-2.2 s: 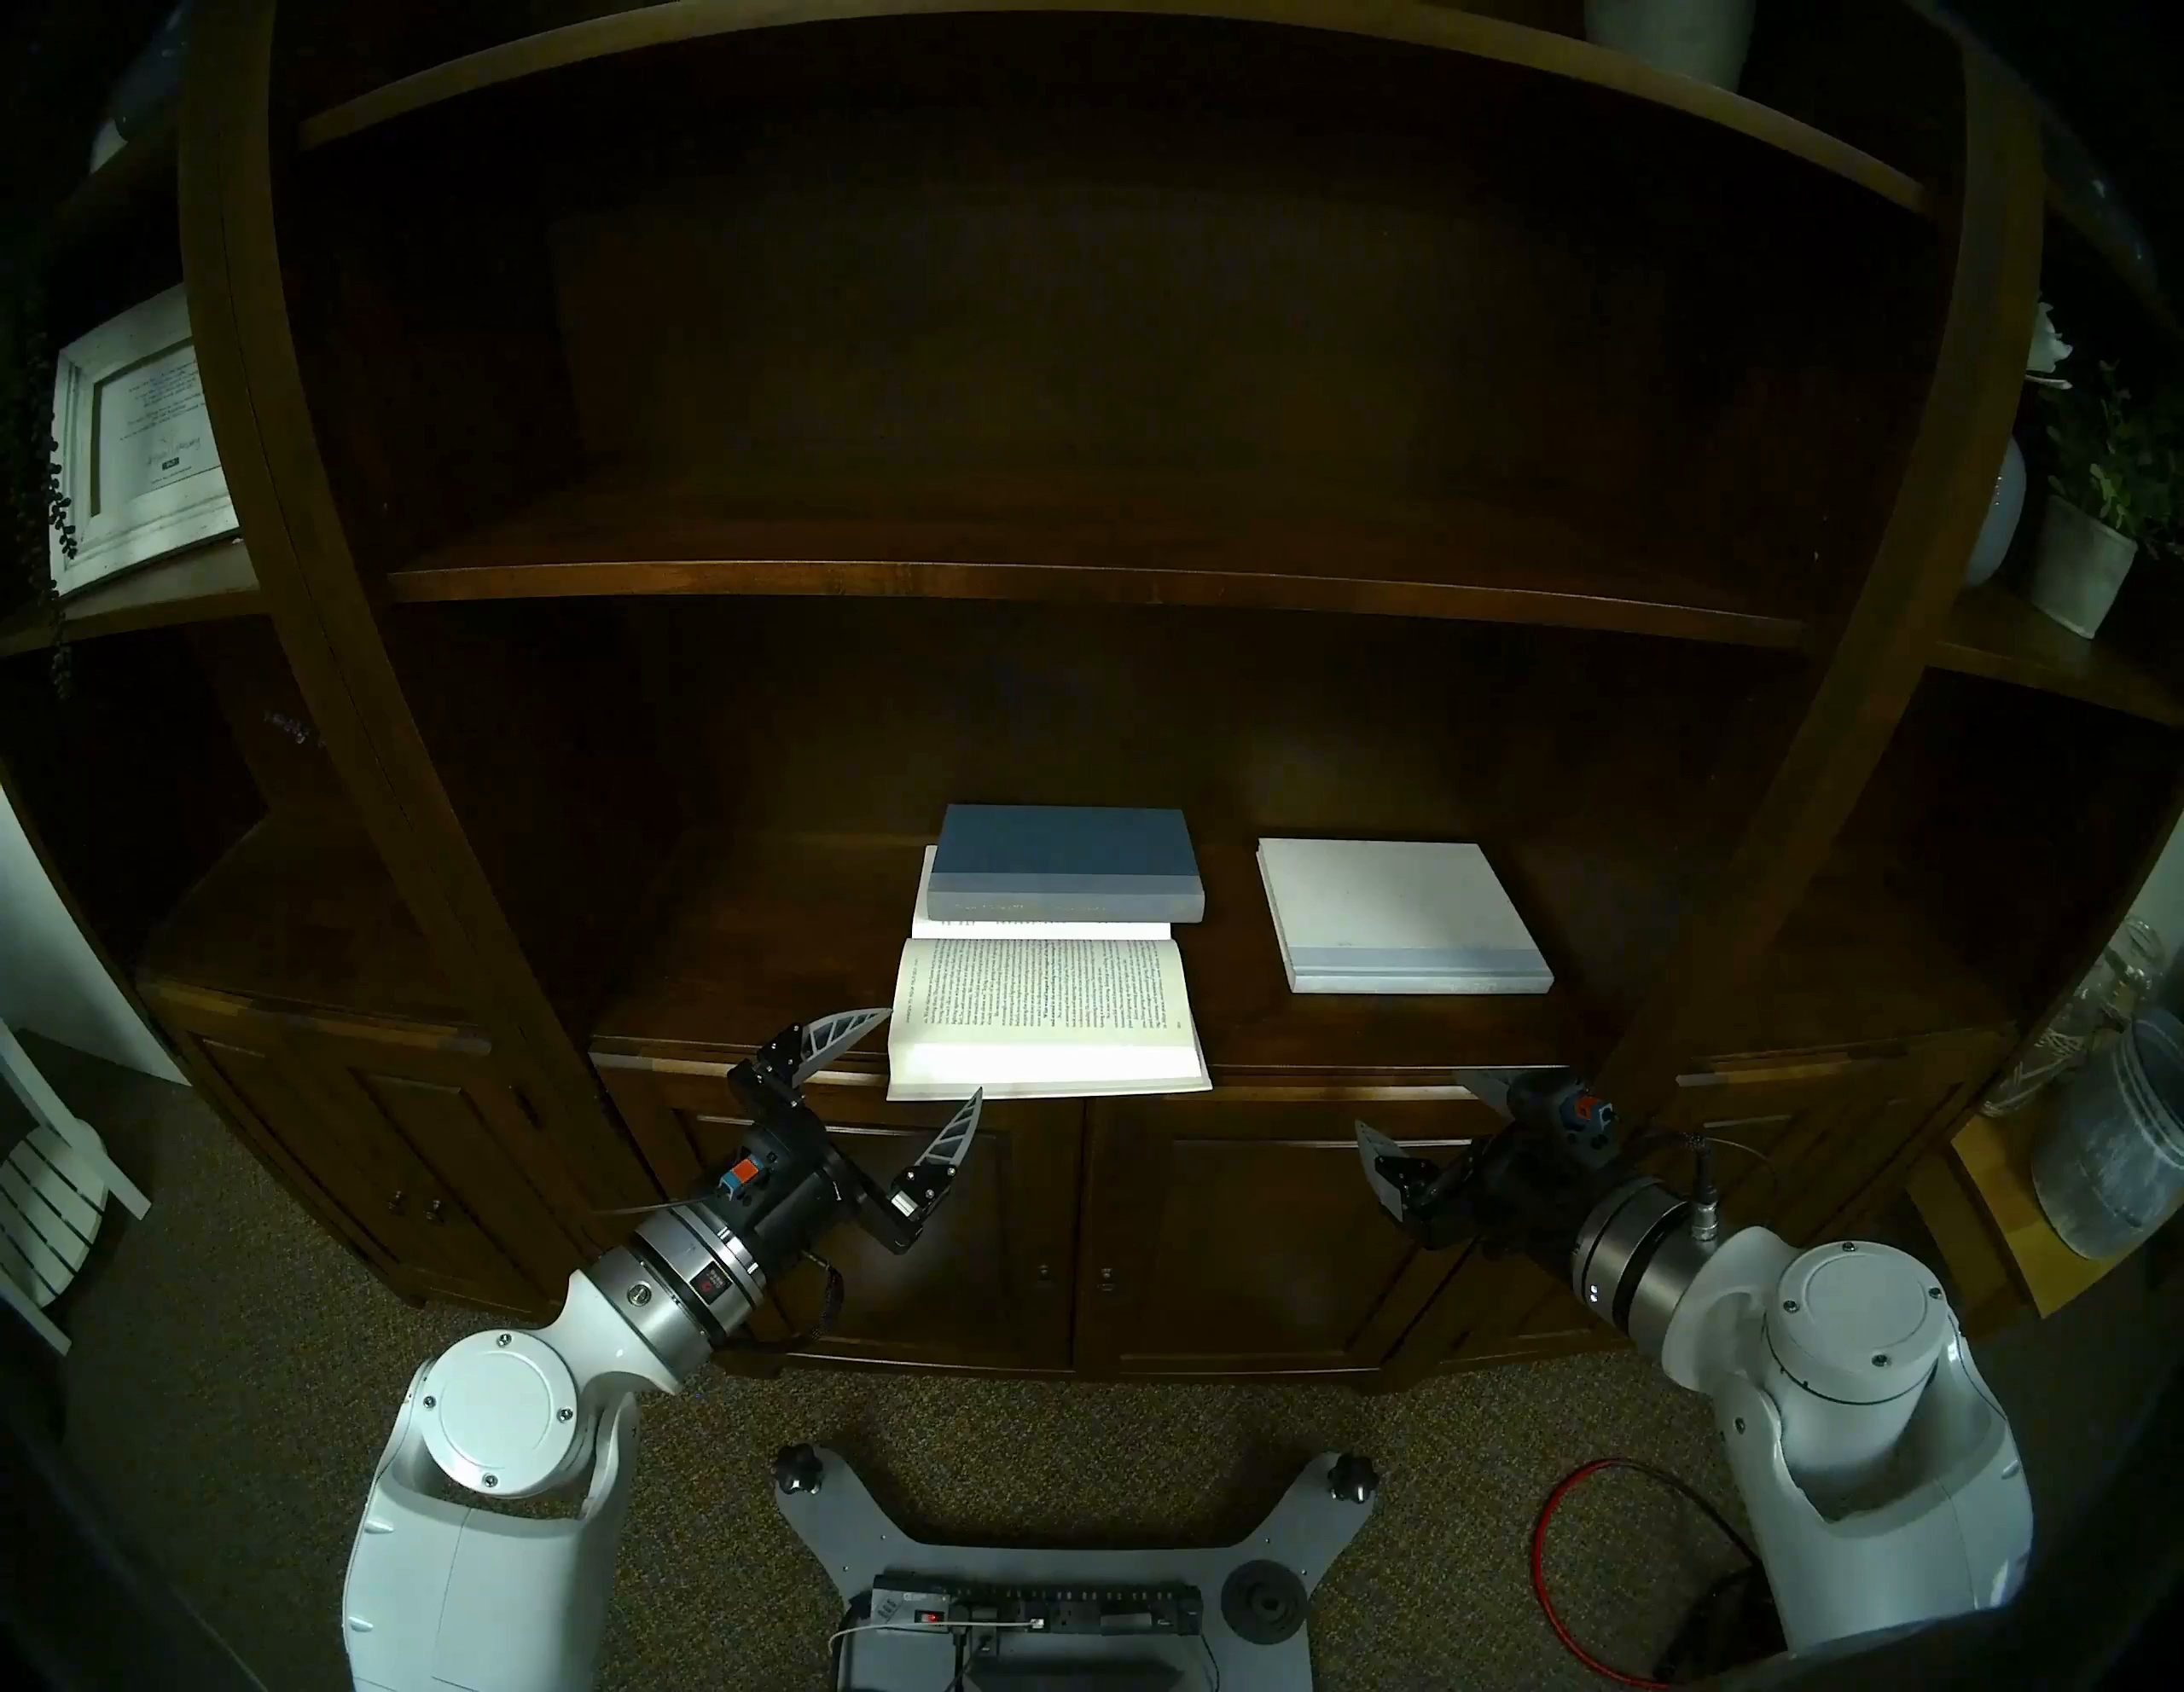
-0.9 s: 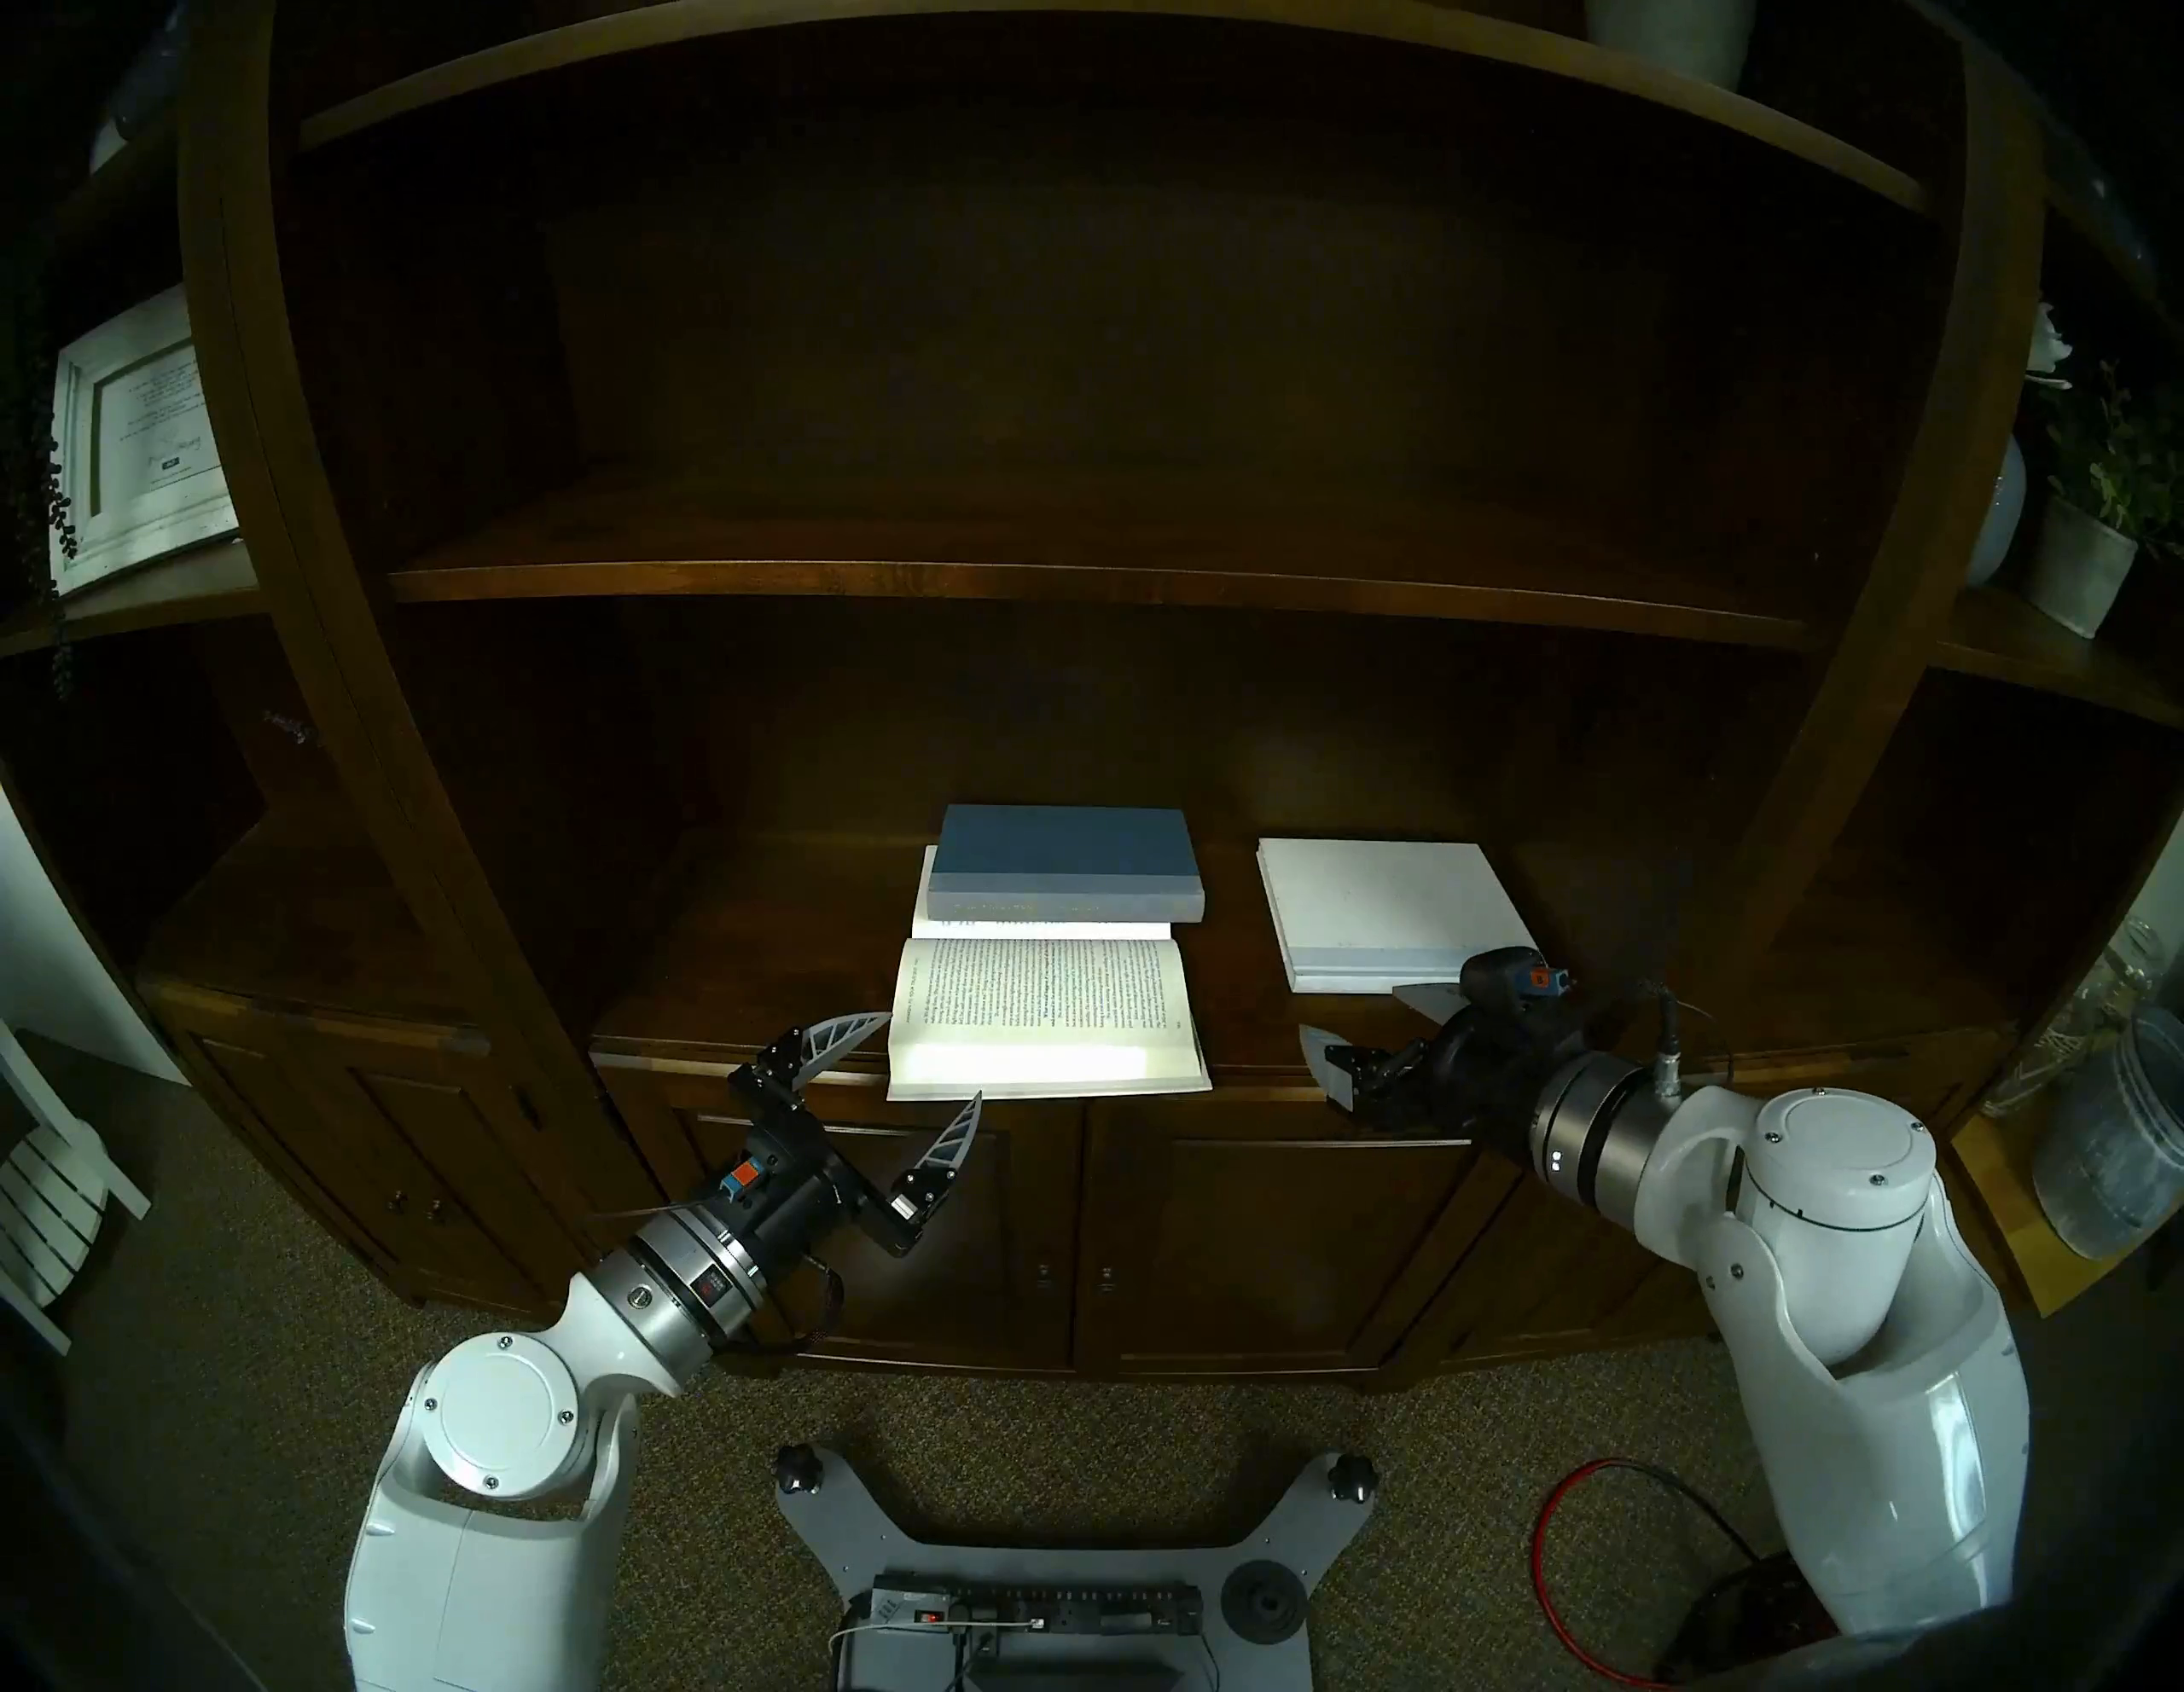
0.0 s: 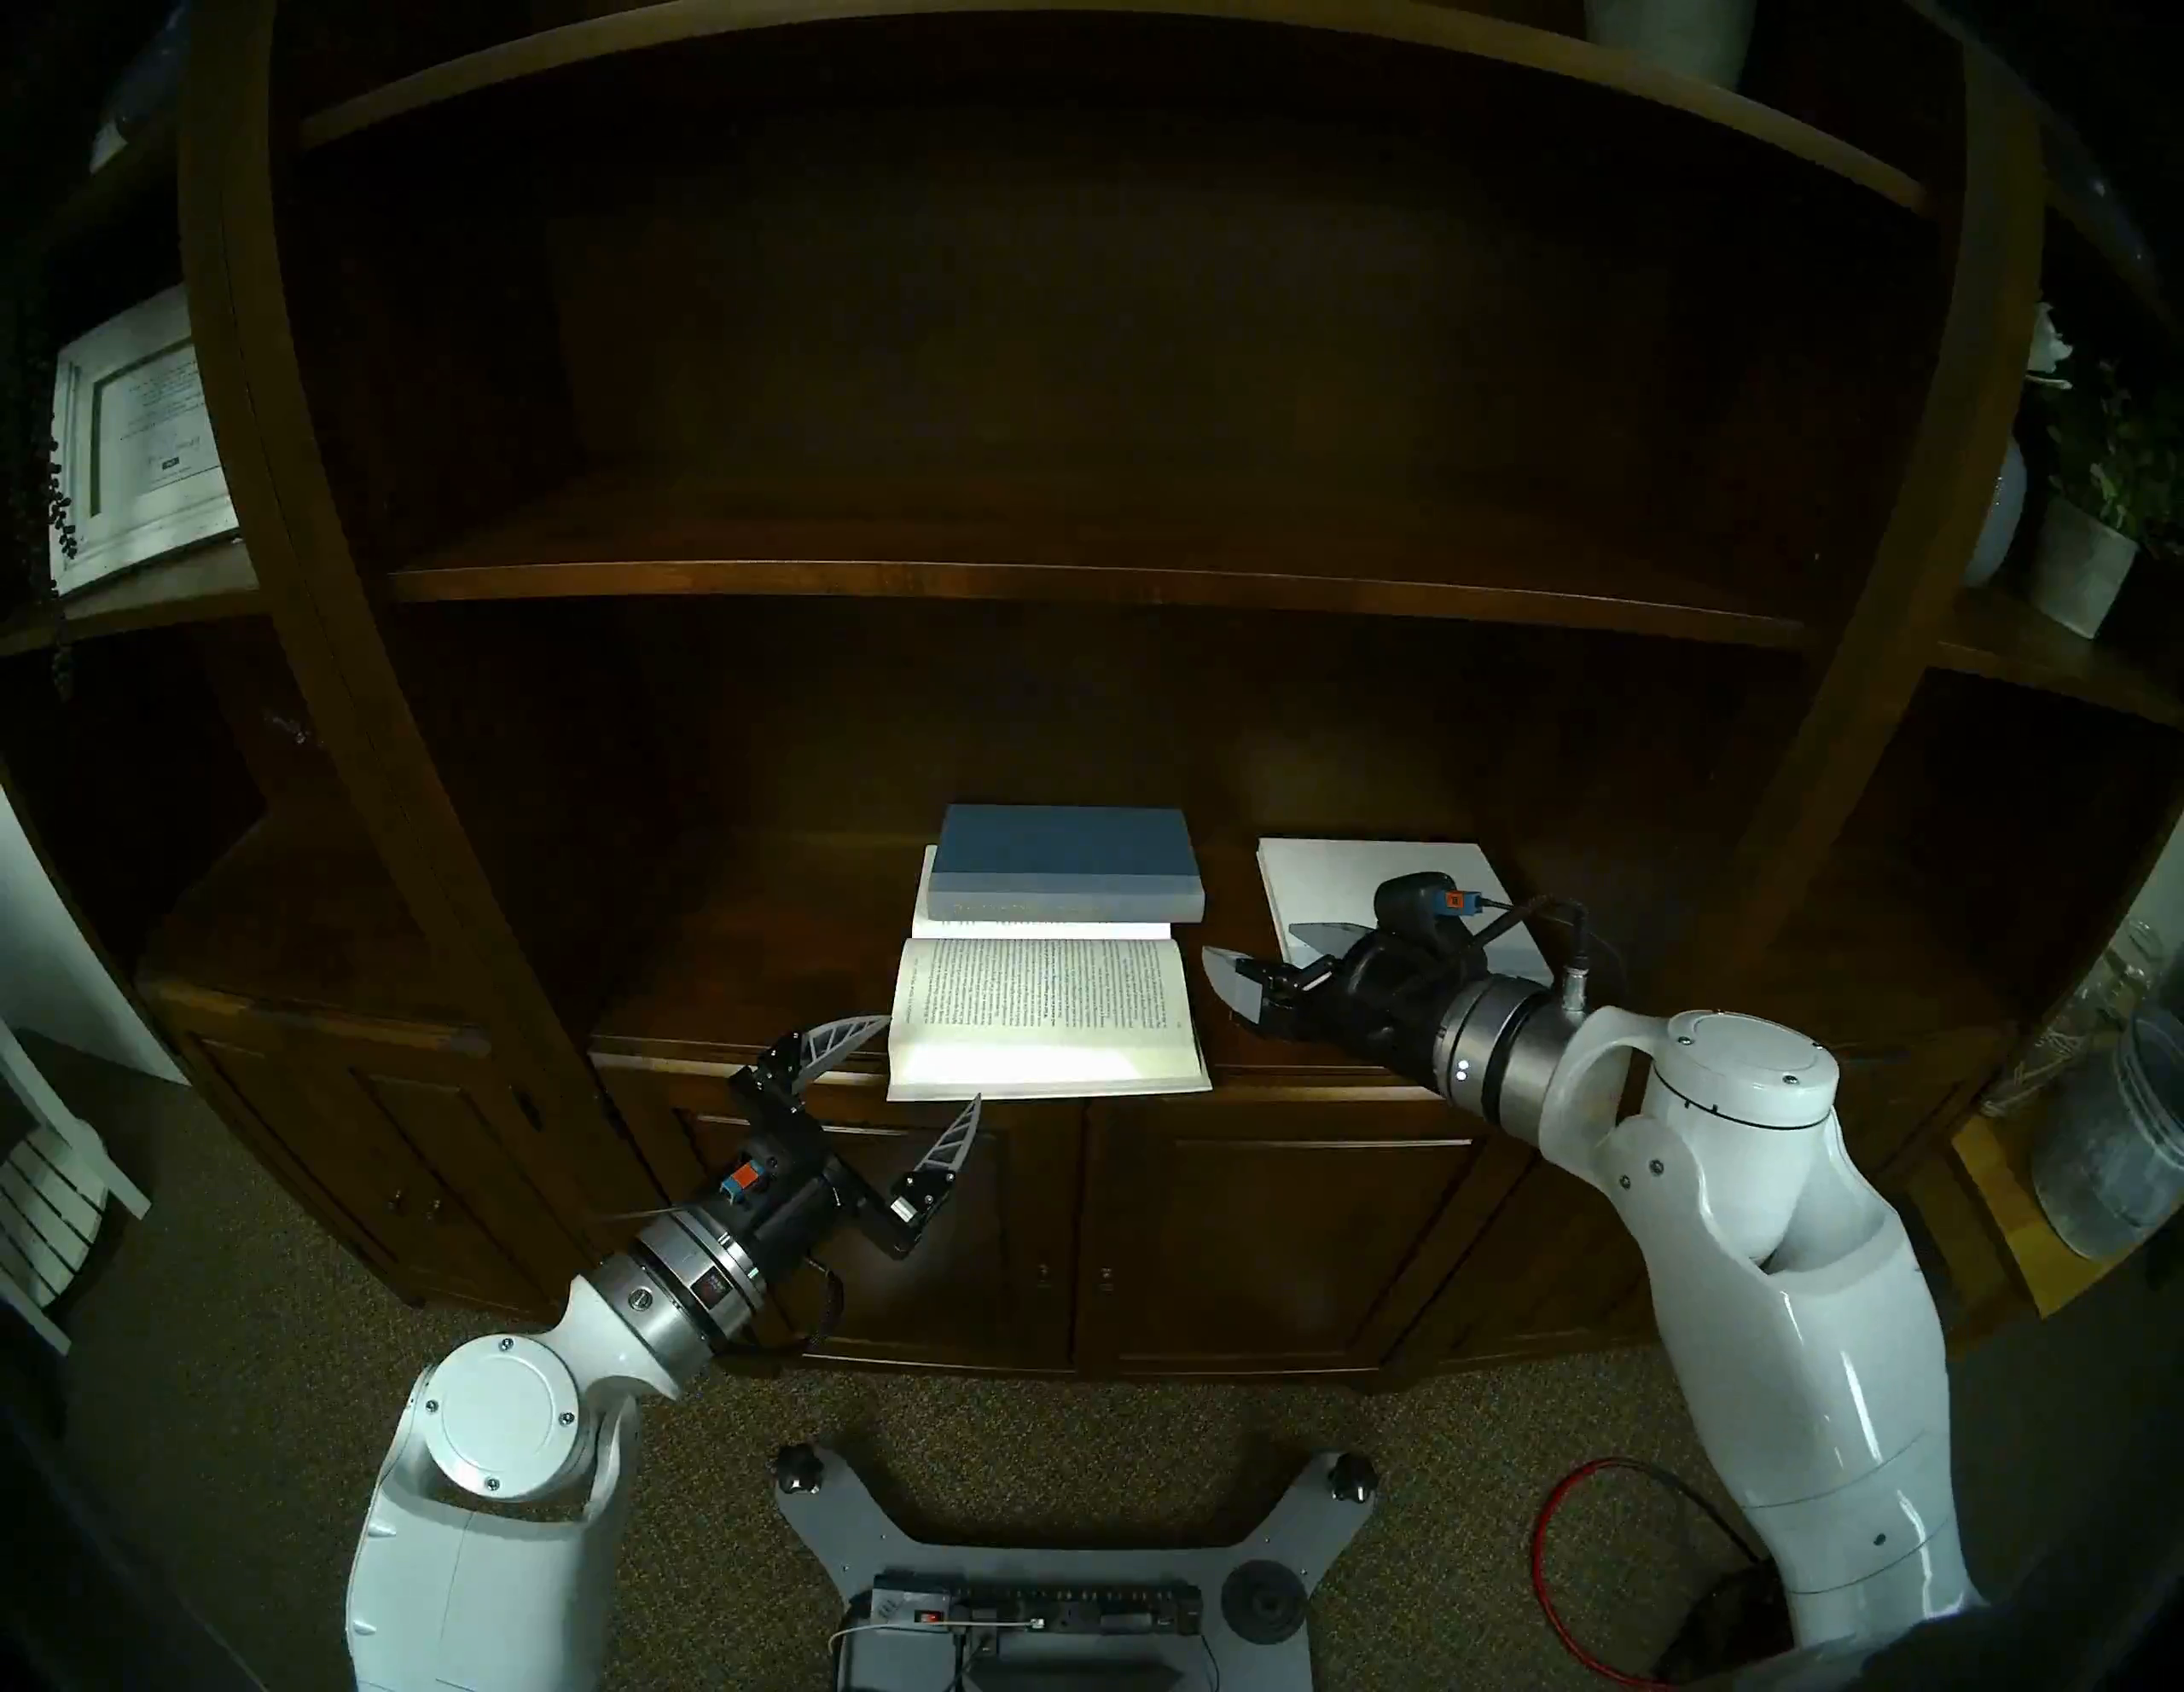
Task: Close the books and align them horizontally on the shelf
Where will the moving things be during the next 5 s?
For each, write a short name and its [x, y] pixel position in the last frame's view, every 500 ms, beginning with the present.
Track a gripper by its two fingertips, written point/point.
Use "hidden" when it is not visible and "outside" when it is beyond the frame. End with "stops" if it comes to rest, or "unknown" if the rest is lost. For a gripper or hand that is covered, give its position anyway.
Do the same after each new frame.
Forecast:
robot's right gripper: [1331, 948]/[1249, 971] [1317, 936]/[1238, 942] [1277, 939]/[1201, 930] [1260, 925]/[1187, 903] [1245, 939]/[1175, 907] [1219, 932]/[1153, 893] [1222, 905]/[1163, 864] [1219, 863]/[1207, 855] [1228, 823]/[1226, 822] [1249, 838]/[1239, 832] [1258, 900]/[1192, 869]

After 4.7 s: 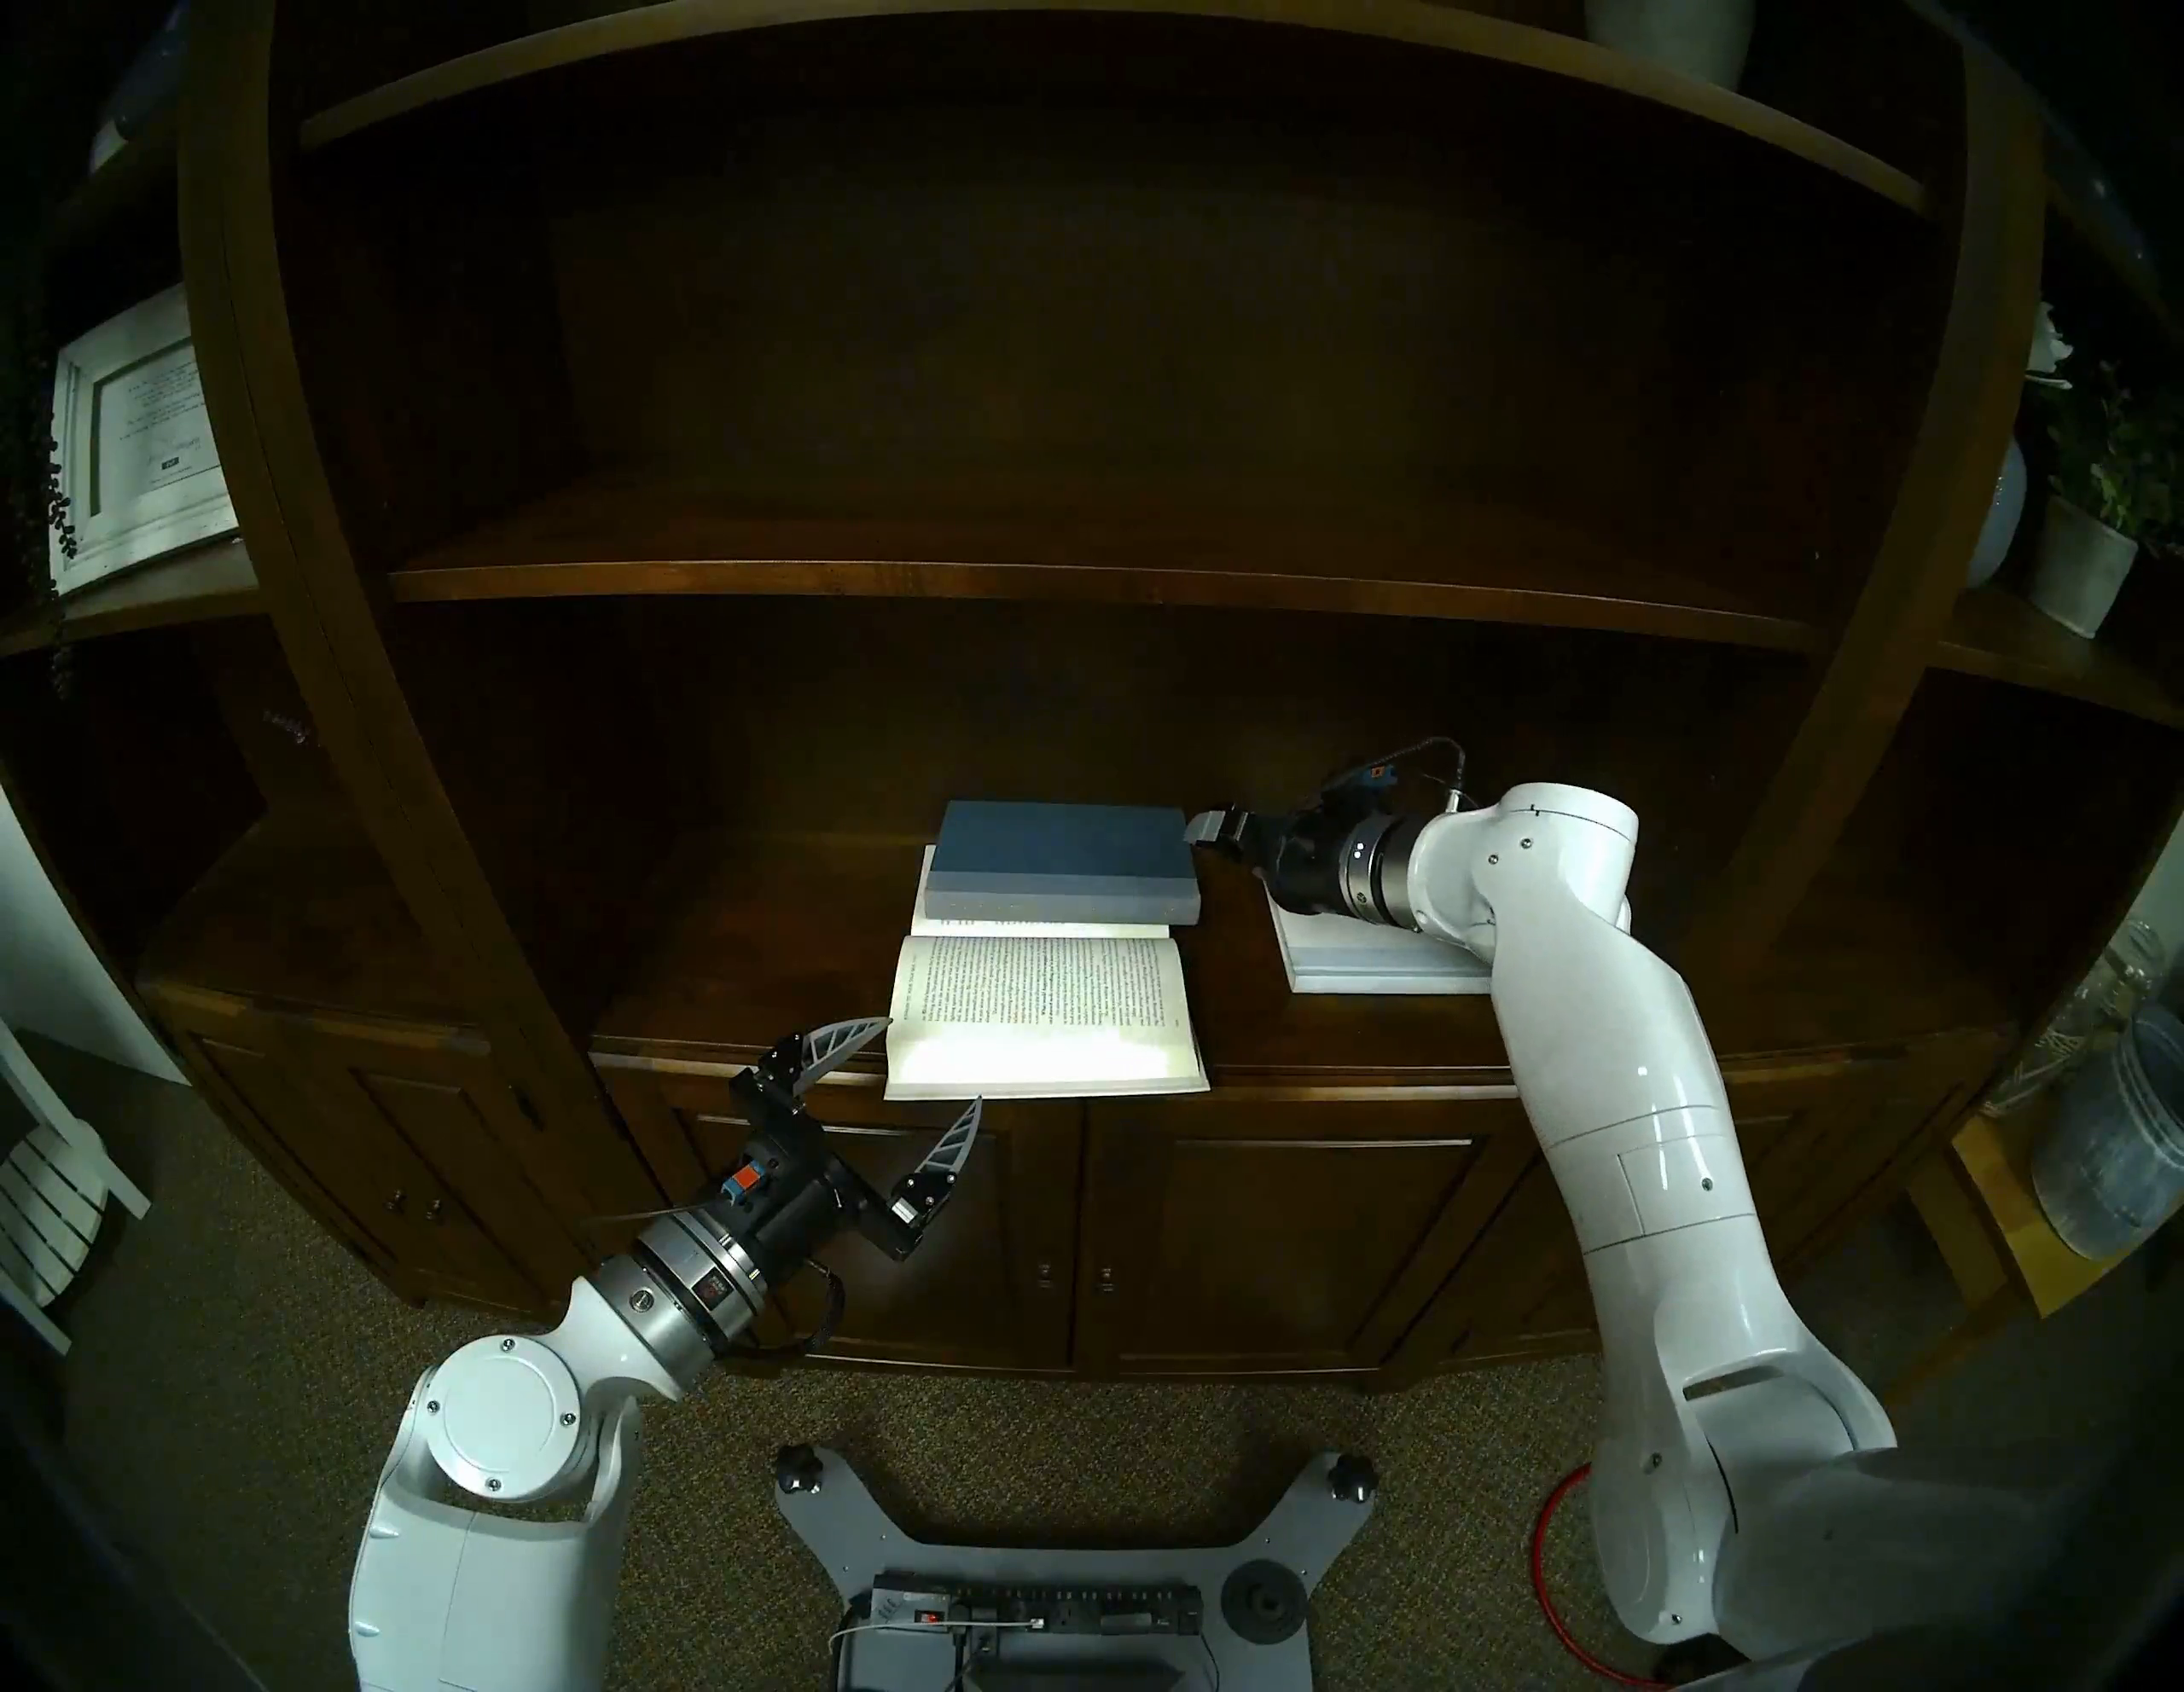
robot's right gripper: [1275, 868]/[1223, 839] [1240, 923]/[1172, 894] [1246, 957]/[1175, 928] [1252, 966]/[1183, 932] [1235, 924]/[1168, 887] [1213, 932]/[1147, 894] [1220, 915]/[1155, 879] [1222, 905]/[1177, 881] [1218, 914]/[1167, 886] [1218, 913]/[1153, 874] [1203, 908]/[1149, 875]

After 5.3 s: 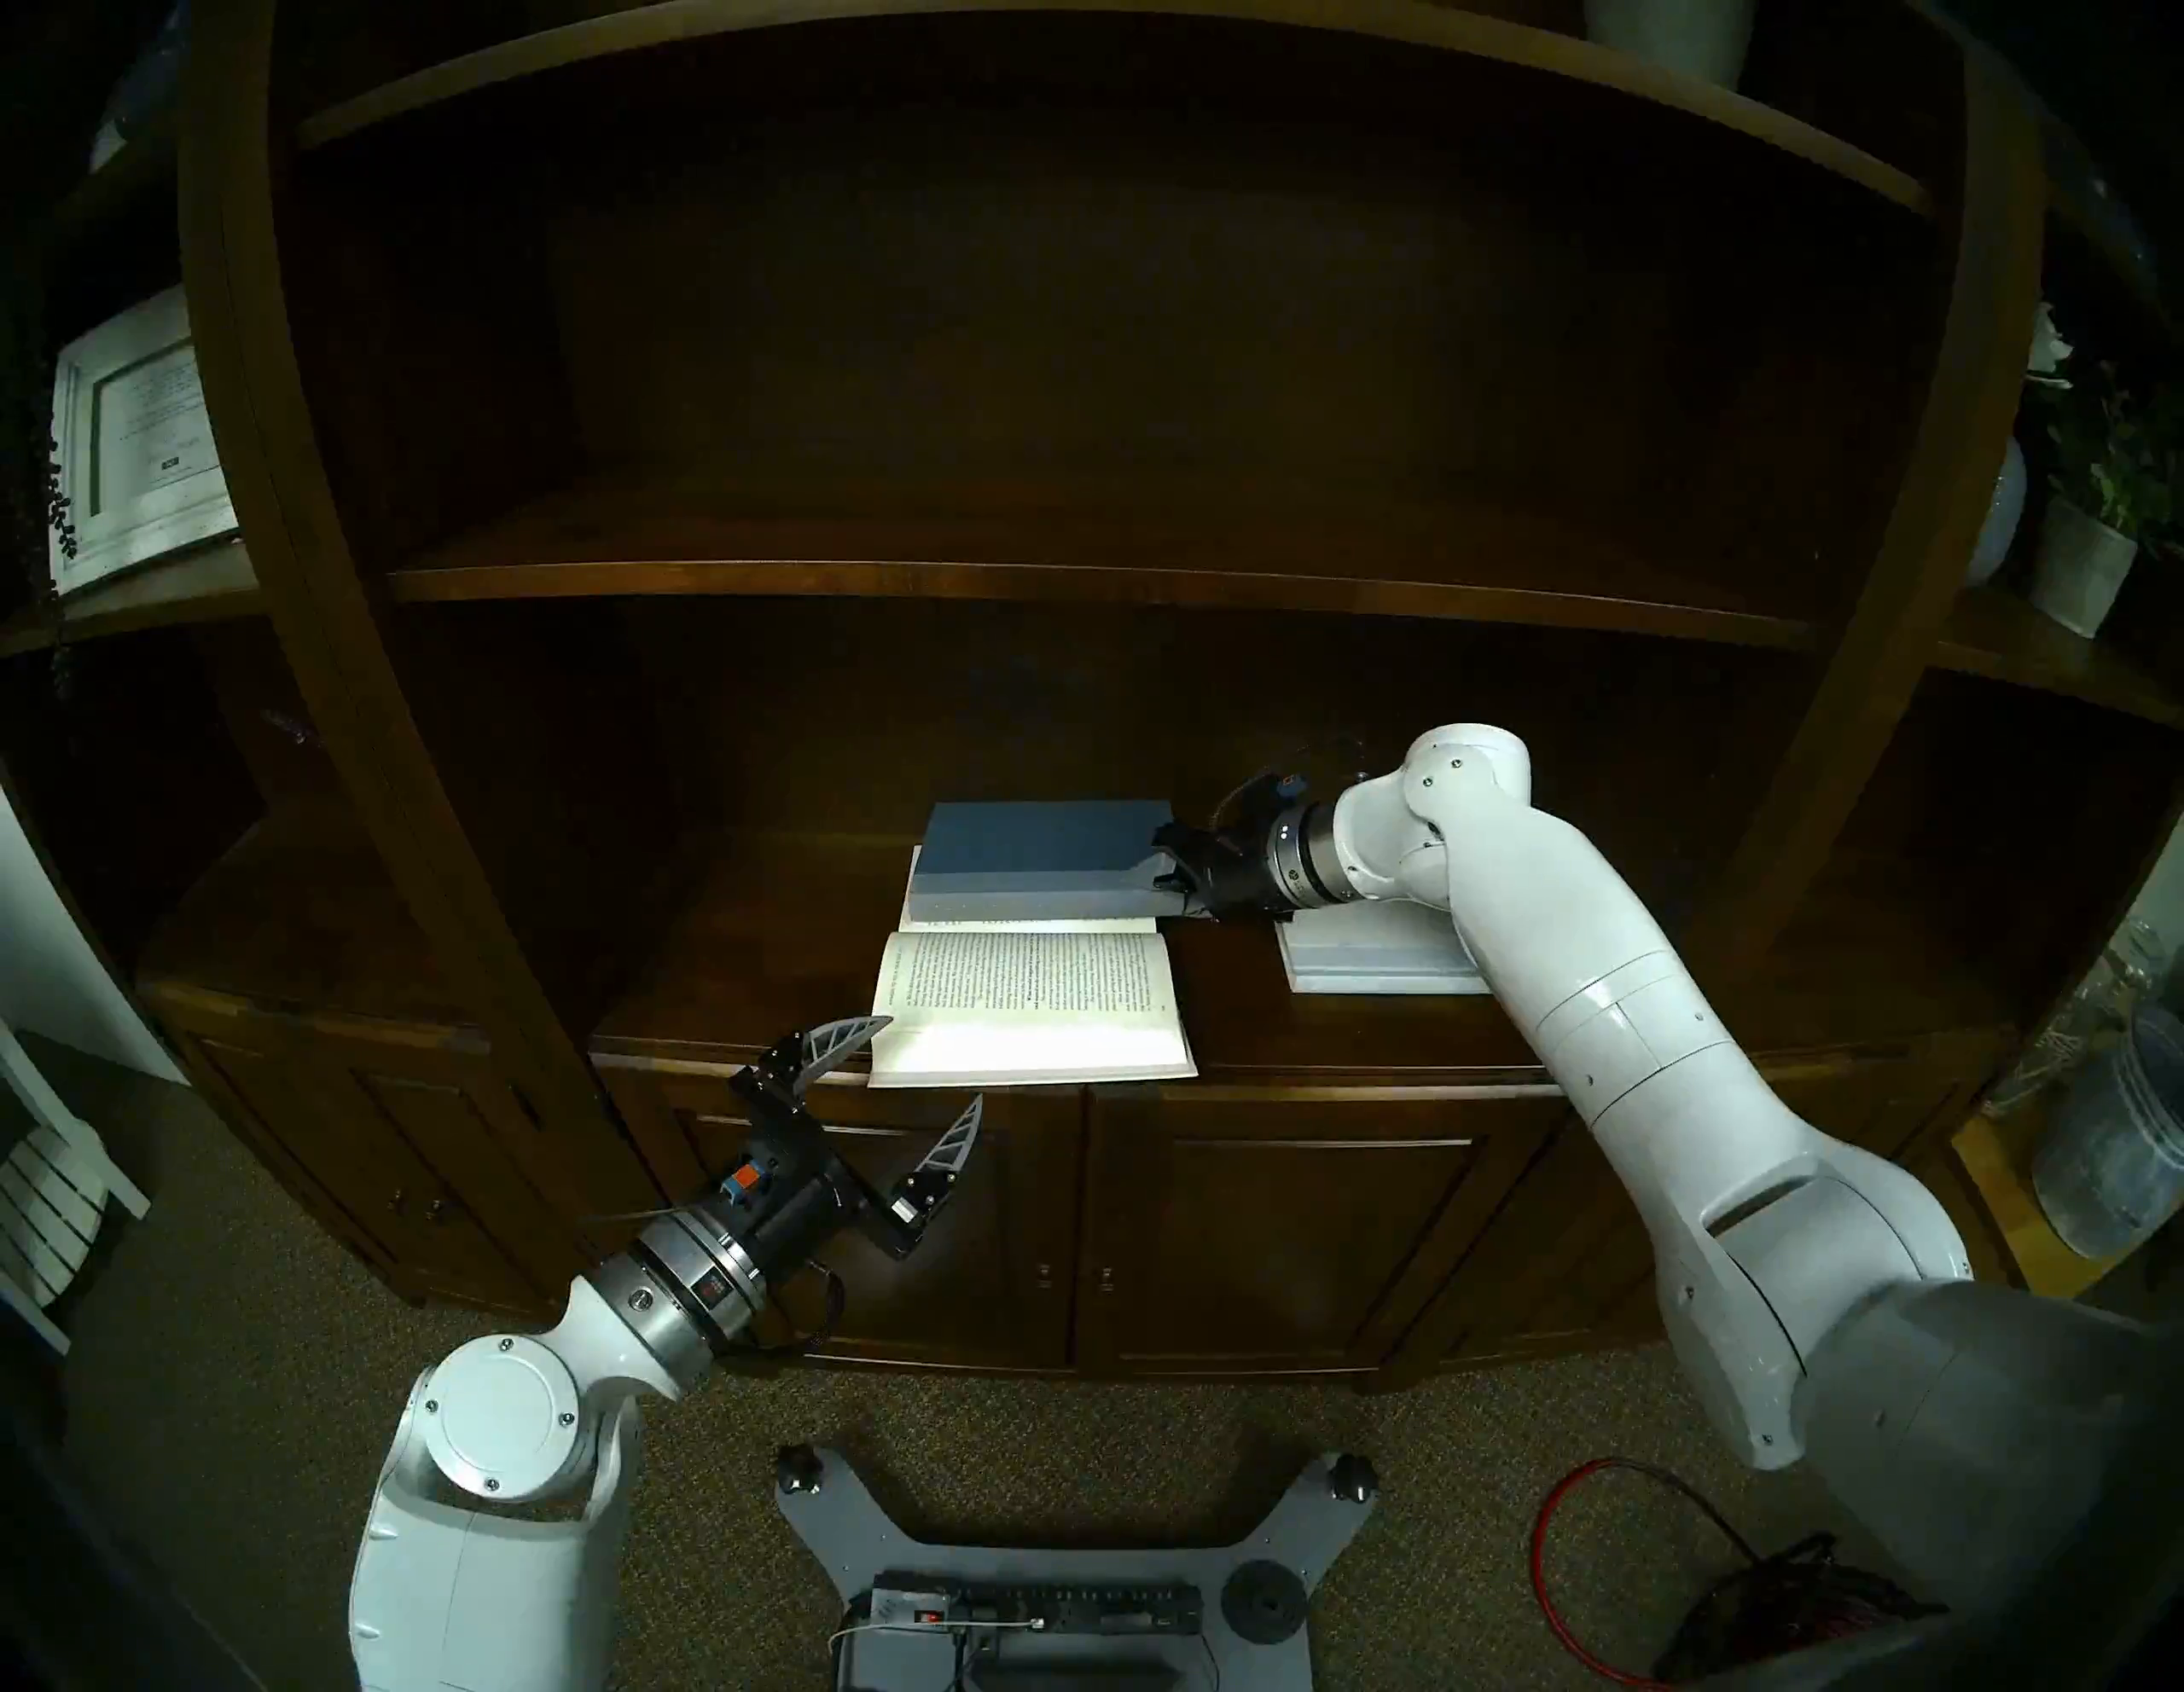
blue hardcover book: [1048, 856] [1081, 854] [1114, 852] [1147, 849] stops
robot's right gripper: [1195, 895]/[1157, 872] [1203, 846]/[1181, 832] [1229, 855]/[1214, 845] [1310, 862]/[1295, 852] [1420, 835]/[1419, 834] [1406, 868]/[1404, 867] [1303, 913]/[1301, 912] [1280, 911]/[1230, 900] [1295, 924]/[1226, 909] [1288, 937]/[1204, 953] [1315, 938]/[1232, 989]

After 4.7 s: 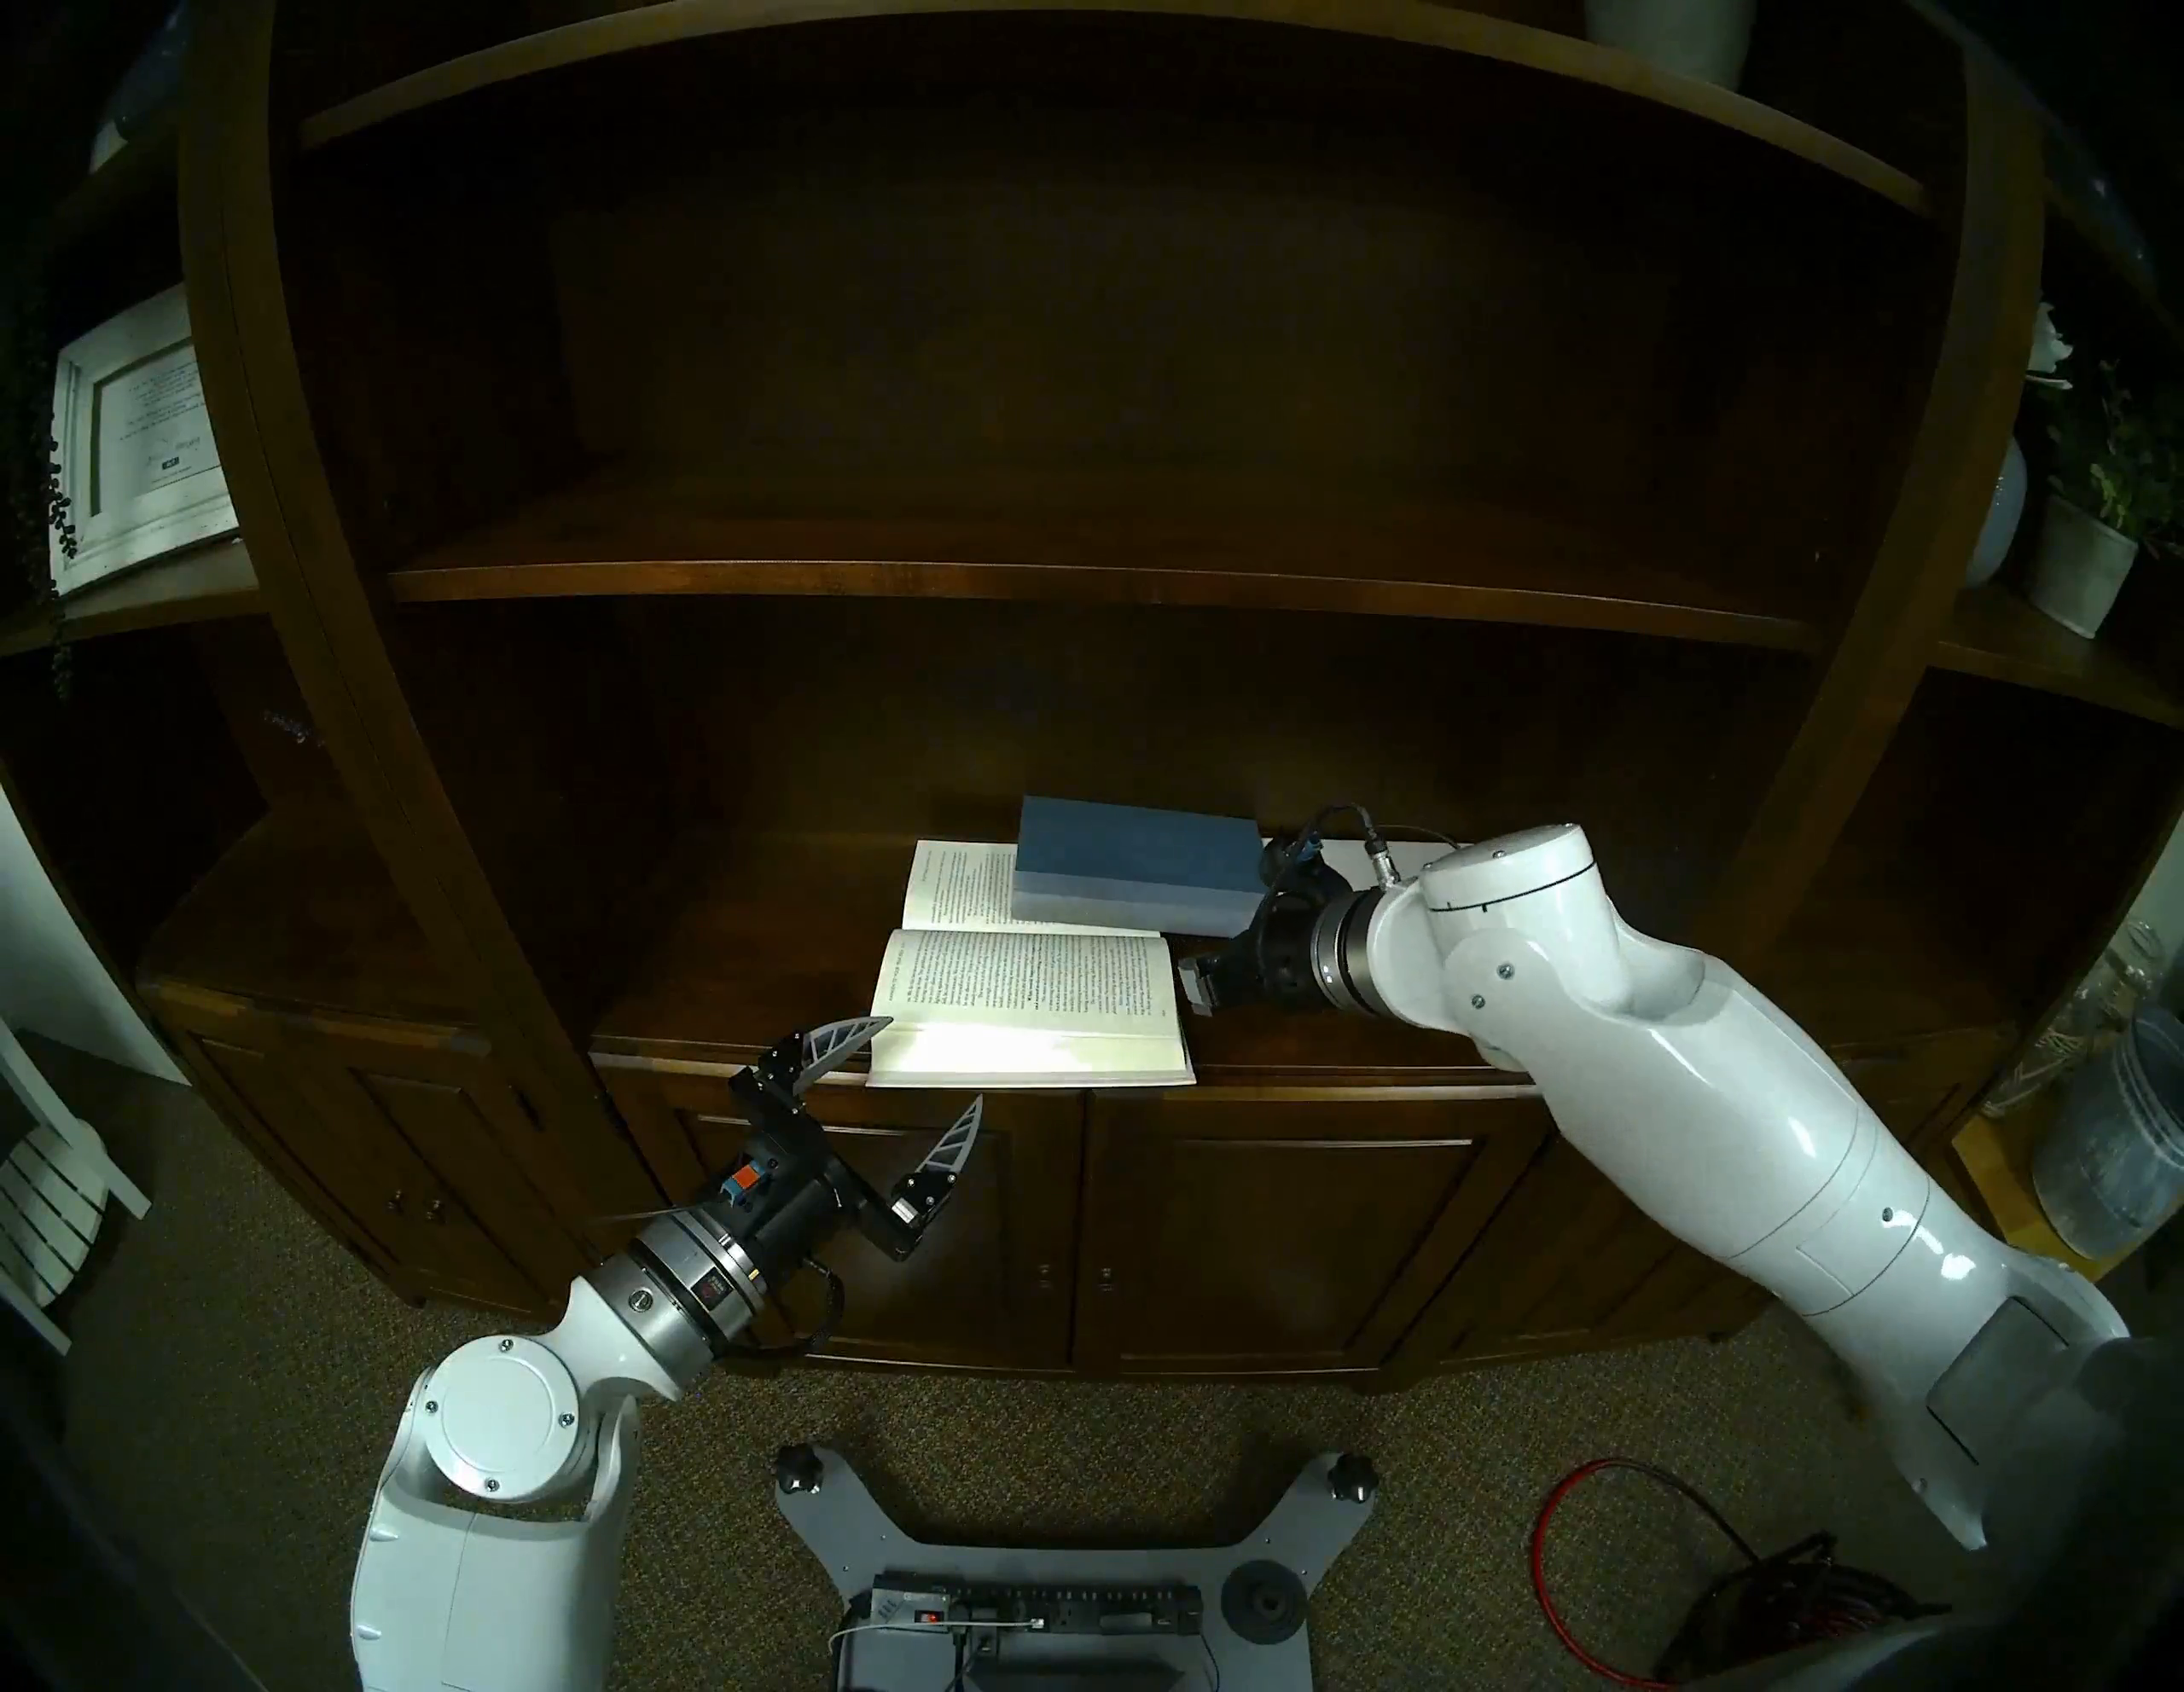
robot's right gripper: [1296, 939]/[1210, 973] [1312, 955]/[1235, 1014] [1322, 939]/[1254, 1002] [1279, 919]/[1217, 987] [1243, 881]/[1185, 954] [1226, 878]/[1171, 953] [1225, 889]/[1179, 960] [1217, 909]/[1215, 911] [1252, 885]/[1212, 948] [1251, 898]/[1204, 982] [1232, 884]/[1192, 968]

